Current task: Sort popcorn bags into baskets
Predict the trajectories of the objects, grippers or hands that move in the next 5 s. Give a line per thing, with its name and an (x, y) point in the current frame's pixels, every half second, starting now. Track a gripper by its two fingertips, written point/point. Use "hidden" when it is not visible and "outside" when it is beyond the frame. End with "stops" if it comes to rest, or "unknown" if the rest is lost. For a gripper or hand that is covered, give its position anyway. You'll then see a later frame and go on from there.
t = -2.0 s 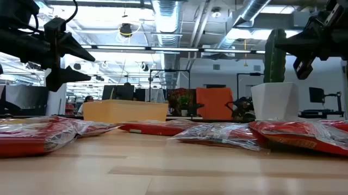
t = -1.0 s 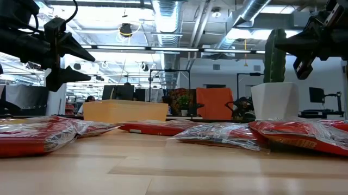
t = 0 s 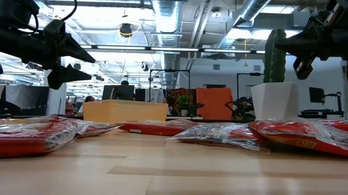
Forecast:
red popcorn bag: (75, 127) (75, 127) (75, 127) (75, 127) (75, 127) (75, 127) (75, 127) (72, 126) (69, 124) (70, 119) (91, 102)
robot's left gripper: (92, 76)/(94, 62) (97, 32)/(93, 10) (95, 19)/outside (95, 34)/(100, 14) (101, 36)/(98, 13) (96, 50)/(88, 32) (97, 82)/(80, 73) (96, 110)/(79, 107) (65, 131)/(44, 129) (56, 124)/(55, 124) (88, 73)/(88, 73)
robot's right gripper: (276, 46)/(275, 48) (272, 42)/(271, 44) (272, 33)/(271, 35) outside (268, 20)/(268, 22) outside (263, 1)/(259, 15) (265, 8)/(261, 22) (265, 8)/(261, 22) (264, 14)/(262, 26) (266, 19)/(264, 29)

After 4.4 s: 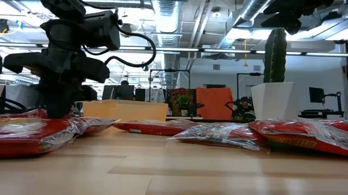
red popcorn bag: (66, 123) (87, 105) (107, 87) (122, 77) (117, 97) hidden hidden hidden hidden hidden hidden
robot's left gripper: (52, 128)/(51, 128) (79, 87)/(79, 87) (127, 45)/(127, 45) (109, 80)/(109, 80) (108, 96)/(108, 96) (103, 101)/(106, 102) (130, 73)/(134, 66) (164, 62)/(159, 57) (177, 102)/(172, 99) (169, 126)/(163, 125) (152, 136)/(150, 136)
robot's right gripper: (264, 14)/(262, 26) (266, 19)/(264, 29) (265, 20)/(264, 29) (265, 20)/(263, 29) (263, 23)/(263, 30) (263, 23)/(263, 30) (263, 22)/(263, 30) (264, 23)/(264, 32) (266, 23)/(265, 33) stops

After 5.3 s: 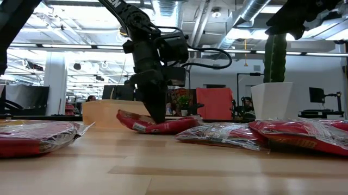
red popcorn bag: (159, 123) (166, 122) (173, 121) (173, 121) (172, 122) (178, 110) (174, 75) (144, 48) (135, 70) (126, 92) (123, 108)
robot's left gripper: (154, 130)/(153, 130) (191, 80)/(191, 80) (174, 47)/(174, 47) (188, 88)/(190, 85) (180, 121)/(181, 120) (177, 118)/(177, 118) (184, 61)/(184, 61) (144, 44)/(144, 44) (125, 71)/(125, 71) (123, 94)/(123, 94) (127, 95)/(127, 94)
robot's right gripper: (267, 25)/(266, 34) (267, 26)/(266, 35) (267, 26)/(266, 34) (267, 26)/(266, 35) (270, 30)/(268, 40) (270, 31)/(269, 40) stops

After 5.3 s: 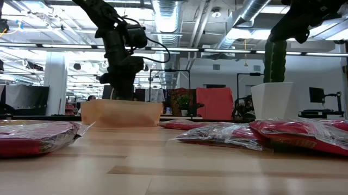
robot's left gripper: (127, 99)/(131, 97) (132, 93)/(138, 89) (186, 68)/(190, 61) (203, 92)/(202, 93) (201, 116)/(197, 117) (190, 128)/(188, 128) (193, 118)/(193, 118) (200, 102)/(199, 101) (201, 115)/(198, 116) (194, 126)/(188, 128) (184, 133)/(183, 133)

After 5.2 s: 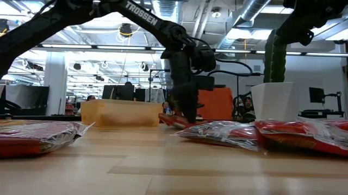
red popcorn bag: (190, 123) (196, 118) (198, 121) (198, 125) (198, 125) (198, 124) (191, 107) (169, 76) (135, 83) (115, 91) (116, 100)
red popcorn bag: (222, 135) (229, 137) (232, 138) stops
robot's left gripper: (187, 128)/(187, 128) (198, 94)/(198, 94) (196, 70)/(196, 70) (208, 112)/(208, 112) (214, 121)/(211, 124) (204, 136)/(202, 140) (203, 121)/(203, 121) (176, 60)/(176, 60) (135, 59)/(135, 59) (135, 94)/(135, 94) (138, 95)/(139, 95)
robot's right gripper: (277, 35)/(275, 46) (277, 35)/(275, 46) (277, 36)/(275, 47) (278, 37)/(277, 48) (279, 38)/(277, 49) (280, 40)/(279, 50) stops

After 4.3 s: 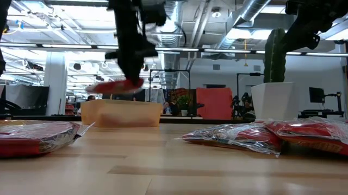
red popcorn bag: (115, 87) (116, 96) (117, 106) (117, 111) stops
red popcorn bag: hidden hidden hidden hidden hidden hidden (275, 127) (260, 126) (253, 125) (258, 121) (253, 114)
robot's left gripper: (136, 86)/(136, 86) (140, 94)/(140, 94) (136, 95)/(139, 96) (173, 75)/(181, 70) (210, 103)/(221, 94) (226, 122)/(238, 113) (229, 127)/(241, 116) (228, 130)/(240, 118) (234, 127)/(241, 120) (238, 123)/(238, 122) (237, 100)/(237, 100)
robot's right gripper: (281, 43)/(280, 53) (281, 42)/(280, 52) (281, 42)/(280, 52) (283, 47)/(283, 57) (295, 94)/(307, 100) (289, 109)/(304, 117) (276, 122)/(291, 129) (256, 118)/(268, 126) (248, 117)/(260, 125) (247, 107)/(258, 116) (258, 81)/(266, 93)

